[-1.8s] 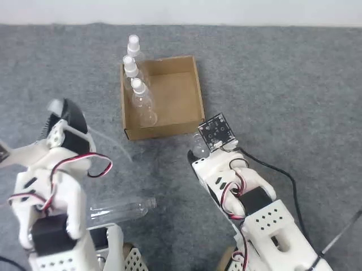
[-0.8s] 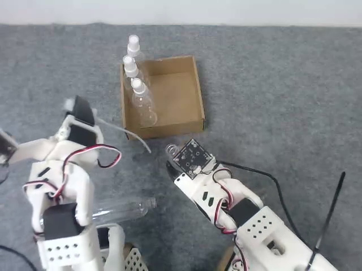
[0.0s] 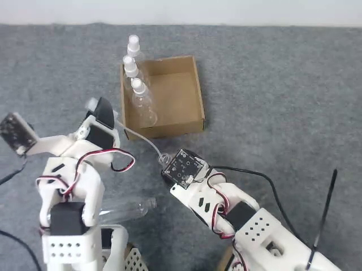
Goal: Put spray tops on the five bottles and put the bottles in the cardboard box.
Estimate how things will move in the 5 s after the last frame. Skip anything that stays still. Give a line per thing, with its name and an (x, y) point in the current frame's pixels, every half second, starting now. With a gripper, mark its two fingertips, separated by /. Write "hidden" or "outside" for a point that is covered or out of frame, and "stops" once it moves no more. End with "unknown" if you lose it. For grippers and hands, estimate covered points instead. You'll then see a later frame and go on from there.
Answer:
white spray top with tube: (113, 119) (123, 127) (133, 134) (147, 140) (159, 145) (167, 150) (172, 151) (173, 149) (173, 147) (175, 143) (177, 143)
clear plastic bottle: (178, 169) (178, 169) (178, 168) (178, 168) (179, 168) (182, 166) (187, 163) (187, 163) (187, 162) (190, 158) (191, 157)
left gripper: (94, 108)/(102, 98) (105, 114)/(116, 105) (117, 119)/(129, 113) (133, 126)/(147, 121) (147, 132)/(162, 130) (157, 139)/(174, 138) (157, 141)/(181, 141) (149, 138)/(178, 138) (143, 134)/(178, 131) (129, 132)/(161, 121) (130, 134)/(162, 123)
right gripper: (162, 171)/(182, 151) (162, 171)/(182, 151) (162, 170)/(182, 152) (162, 170)/(182, 152) (163, 169)/(183, 152) (167, 168)/(186, 150) (171, 163)/(190, 147) (171, 162)/(190, 147) (171, 160)/(190, 145) (172, 154)/(191, 138) (172, 153)/(191, 137)

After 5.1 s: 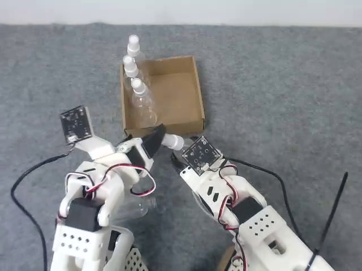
white spray top with tube: (177, 143) (175, 142) (174, 141) (170, 140) (167, 139) (169, 138) (178, 140) (188, 141) (192, 141) (197, 138) (203, 131)
clear plastic bottle: (191, 157) (191, 157) (189, 156) (182, 154) (175, 151) (174, 148) (180, 145) (186, 142) (189, 141) (193, 138) (202, 136)
left gripper: (131, 134)/(163, 124) (142, 134)/(175, 130) (138, 128)/(171, 122) (131, 127)/(164, 122) (124, 127)/(157, 121) (119, 127)/(152, 121) (117, 128)/(150, 122) (114, 129)/(148, 122) (92, 127)/(126, 117) (85, 135)/(117, 123) (82, 132)/(114, 119)
right gripper: (172, 153)/(191, 137) (172, 152)/(191, 136) (171, 152)/(190, 136) (164, 150)/(184, 135) (157, 148)/(177, 133) (156, 146)/(177, 132) (163, 144)/(184, 131) (170, 141)/(191, 130) (174, 139)/(195, 128) (180, 136)/(201, 126) (186, 131)/(209, 123)

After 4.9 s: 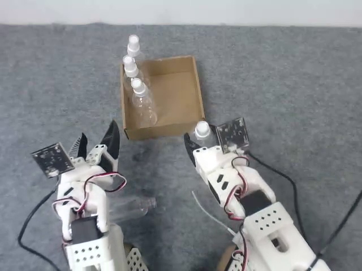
white spray top with tube: (203, 133) (204, 122) (193, 91) (184, 78) (176, 64) (172, 58) (173, 56) (174, 54) (179, 56) (182, 58) (184, 58)
clear plastic bottle: (201, 138) (203, 129) (195, 100) (186, 88) (178, 75) (175, 69) (175, 68) (176, 67) (180, 69) (182, 71) (184, 71)
right gripper: (186, 133)/(209, 125) (186, 124)/(210, 116) (176, 97)/(201, 89) (169, 84)/(193, 77) (162, 70)/(184, 64) (160, 64)/(181, 58) (161, 63)/(182, 57) (163, 61)/(183, 56) (165, 64)/(188, 59) (167, 67)/(191, 61) (169, 71)/(193, 64)

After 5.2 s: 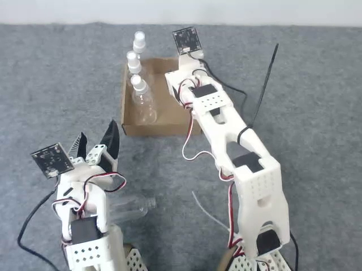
clear plastic bottle: (122, 209) (122, 209) (122, 209) (122, 209) (122, 209) (122, 209) (122, 209) (122, 209) (122, 209) (118, 209) (113, 207)
left gripper: (82, 132)/(113, 119) (82, 132)/(113, 119) (82, 132)/(113, 119) (79, 133)/(109, 119) (61, 135)/(91, 118) (46, 139)/(75, 119) (37, 145)/(63, 121) (11, 170)/(18, 147) (0, 194)/(0, 171) (0, 203)/(0, 180) (0, 203)/(0, 180)
right gripper: (170, 73)/(193, 66) (173, 76)/(195, 68) (174, 79)/(196, 72) (173, 91)/(195, 83) (157, 120)/(180, 106) (144, 152)/(164, 133) (134, 189)/(146, 164) (128, 198)/(140, 171) (117, 210)/(128, 182) (108, 215)/(117, 189) (105, 211)/(113, 188)

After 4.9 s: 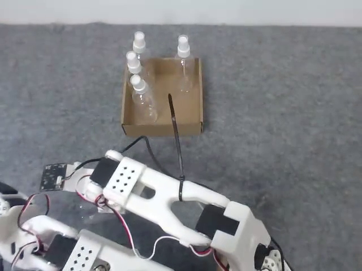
clear plastic bottle: (113, 208) (116, 203) (128, 198) (128, 199) (128, 199) (128, 199) (128, 199) (131, 196) (132, 193) (137, 178) (142, 159)
right gripper: (104, 213)/(112, 189) (107, 205)/(115, 184) (124, 203)/(132, 178) (120, 198)/(131, 172) (120, 193)/(134, 166) (129, 182)/(148, 154) (125, 202)/(143, 148) (123, 209)/(137, 154) (123, 207)/(132, 174) (126, 190)/(137, 166) (129, 170)/(145, 148)

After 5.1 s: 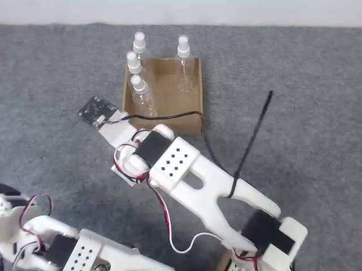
clear plastic bottle: (144, 156) (148, 143) (165, 134) (186, 125) (207, 115) (225, 113) (237, 118) (249, 118) (252, 123) (252, 134) (251, 147)
left gripper: (0, 201)/(0, 183) (0, 201)/(0, 183) (0, 201)/(0, 183) (0, 198)/(0, 182) (0, 194)/(0, 180) stops
right gripper: (130, 166)/(147, 145) (135, 152)/(155, 132) (148, 141)/(170, 121) (171, 130)/(194, 114) (194, 118)/(218, 107) (213, 115)/(236, 108) (224, 120)/(247, 122) (237, 119)/(258, 129) (242, 125)/(262, 134) (242, 132)/(264, 141) (242, 139)/(267, 147)

